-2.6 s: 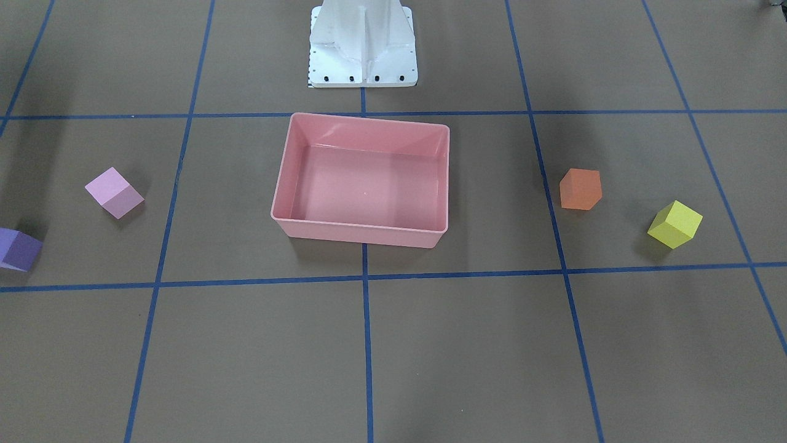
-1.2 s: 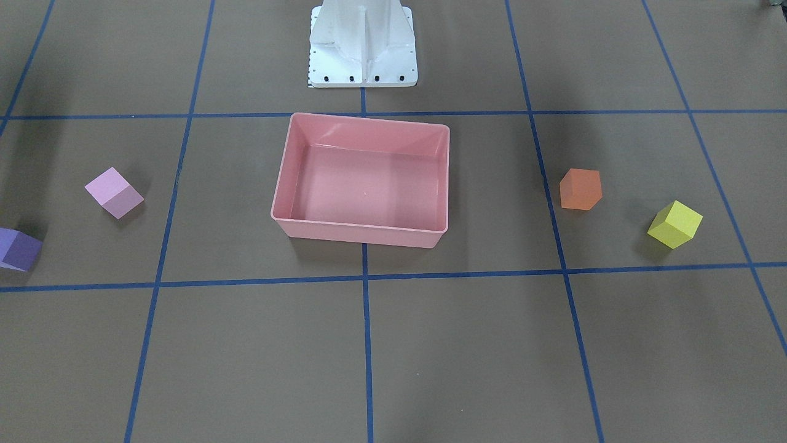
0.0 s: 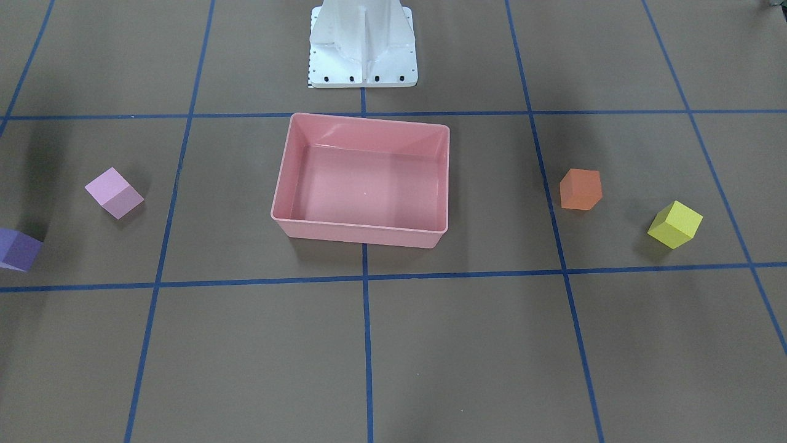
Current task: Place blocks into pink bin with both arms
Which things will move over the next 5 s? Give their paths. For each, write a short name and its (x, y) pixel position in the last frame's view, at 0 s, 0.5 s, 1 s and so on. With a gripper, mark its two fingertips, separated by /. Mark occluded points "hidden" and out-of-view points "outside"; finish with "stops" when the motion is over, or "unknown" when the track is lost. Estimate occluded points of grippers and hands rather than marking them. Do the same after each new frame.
purple block: (17, 250) (17, 250) (17, 250) (22, 250) (41, 242) (101, 223) (182, 197) (257, 167) (313, 146) (323, 150) (334, 154)
robot's left gripper: outside outside outside outside/(765, 168) (744, 179)/(701, 177) (724, 194)/(678, 184) (717, 199)/(673, 183) (713, 205)/(670, 187) (711, 219)/(668, 201) (711, 232)/(668, 214) (704, 232)/(662, 216)
robot's right gripper: outside (9, 246)/outside (21, 245)/outside (20, 246)/outside (37, 237)/(10, 235) (119, 221)/(94, 217) (231, 175)/(207, 170) (303, 150)/(278, 146) (326, 137)/(301, 133) (333, 134)/(307, 130) (341, 131)/(300, 126)

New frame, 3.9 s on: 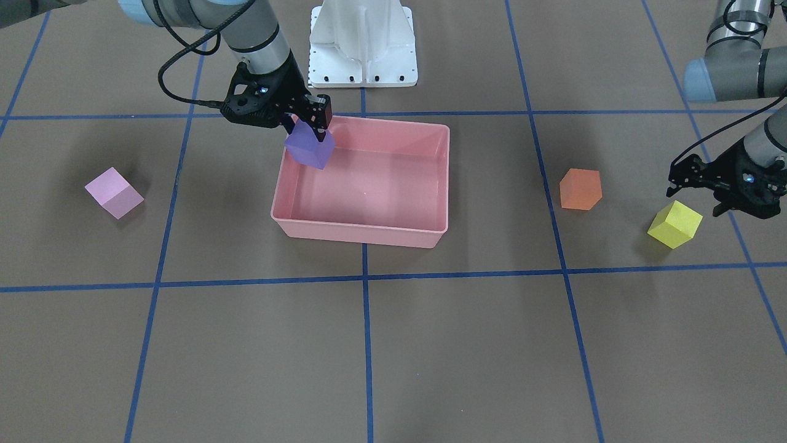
purple block: (310, 145) (320, 149) (331, 153) stops
yellow block: (675, 224) (675, 224) (675, 224) (675, 224) (664, 218) (638, 205) (587, 189) (460, 167) (425, 165) (417, 162) (409, 159)
robot's left gripper: (712, 213)/(670, 195) (711, 230)/(668, 212) (706, 233)/(664, 216) (700, 231)/(661, 215) (689, 229)/(662, 218) (672, 214)/(646, 206) (603, 186)/(574, 182) (475, 163)/(446, 163) (438, 162)/(409, 163) (425, 160)/(397, 160) (421, 157)/(395, 157)
robot's right gripper: (322, 139)/(297, 136) (332, 134)/(307, 131) (339, 131)/(301, 127) (334, 137)/(292, 132) (267, 168)/(225, 158) (179, 188)/(133, 180) (111, 188)/(60, 186) (91, 184)/(40, 193) (99, 181)/(50, 192) (139, 175)/(94, 189) (134, 173)/(93, 199)

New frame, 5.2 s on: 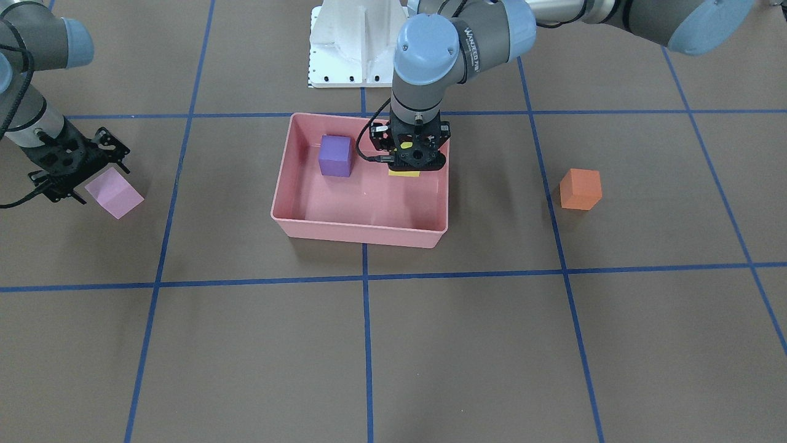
light pink block: (114, 193) (114, 193) (114, 193) (117, 194) (122, 197) (147, 200) (211, 202) (264, 187) (318, 173) (332, 173) (331, 179)
robot's left gripper: (418, 156)/(392, 156) (416, 155)/(390, 155) (416, 155)/(390, 155) (415, 158)/(387, 158) (426, 157)/(381, 157) (502, 158)/(456, 156) (625, 172)/(576, 167) (663, 178)/(615, 170) (656, 182)/(610, 177) (608, 186)/(565, 180) (605, 191)/(563, 186)
robot's right gripper: (127, 173)/(86, 201) (127, 172)/(89, 200) (126, 173)/(88, 201) (126, 176)/(93, 201) (122, 180)/(99, 197) (148, 190)/(120, 205) (232, 190)/(201, 201) (320, 162)/(290, 169) (344, 157)/(316, 162) (349, 164)/(321, 168) (349, 168)/(322, 172)

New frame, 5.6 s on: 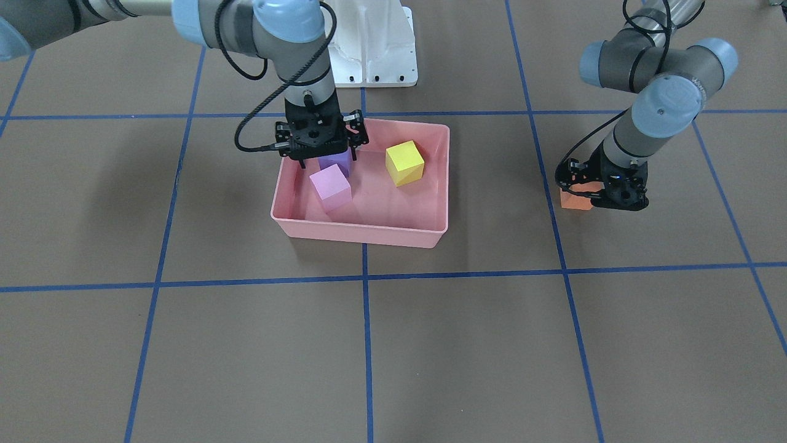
orange block: (580, 190) (558, 181) (535, 173) (481, 177) (425, 188) (405, 192) (386, 197) (384, 200) stops
robot's left gripper: (606, 193)/(565, 189) (597, 193)/(568, 190) (568, 179)/(544, 174) (498, 168)/(471, 165) (427, 194)/(398, 193) (403, 195)/(377, 195) (399, 195)/(374, 195) (407, 186)/(362, 185) (499, 171)/(451, 168) (715, 181)/(663, 171) outside
robot's right gripper: (345, 157)/(297, 164) (268, 160)/(215, 168) (205, 171)/(150, 181) (163, 179)/(107, 190) (157, 181)/(100, 192) (156, 181)/(100, 192) (156, 181)/(99, 192) (150, 181)/(94, 191) (85, 184)/(26, 189) outside outside

